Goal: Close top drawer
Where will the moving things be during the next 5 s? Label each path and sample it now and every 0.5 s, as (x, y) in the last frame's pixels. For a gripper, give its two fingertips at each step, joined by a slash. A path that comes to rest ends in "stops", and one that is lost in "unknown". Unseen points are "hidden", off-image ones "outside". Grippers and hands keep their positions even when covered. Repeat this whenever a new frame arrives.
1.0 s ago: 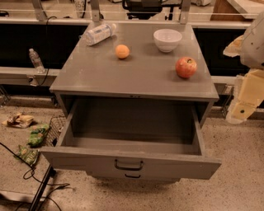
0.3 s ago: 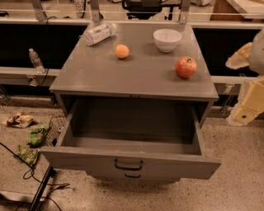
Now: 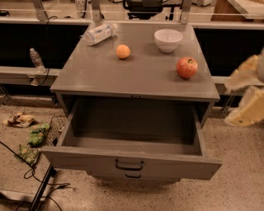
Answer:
gray top drawer: (131, 138) (131, 138) (131, 138) (131, 138) (131, 138) (131, 138) (131, 138) (131, 138) (131, 138) (132, 134) (132, 129)
robot gripper: (226, 86)/(226, 121) (222, 125)/(221, 137) (212, 143)/(214, 150) (209, 147)/(210, 153) (199, 157)/(200, 162) (189, 162)/(189, 167) (180, 164)/(181, 169) (174, 167)/(175, 172) (169, 169)/(169, 174) (159, 164)/(159, 168) (152, 154)/(152, 158)

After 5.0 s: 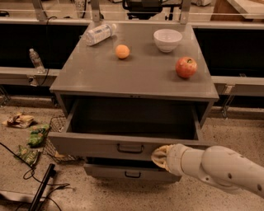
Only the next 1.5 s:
gray top drawer: (132, 129) (133, 123) (134, 121) (134, 120)
robot gripper: (152, 154)/(152, 158) (153, 144)/(153, 149) (158, 133)/(158, 137) (161, 126)/(161, 130)

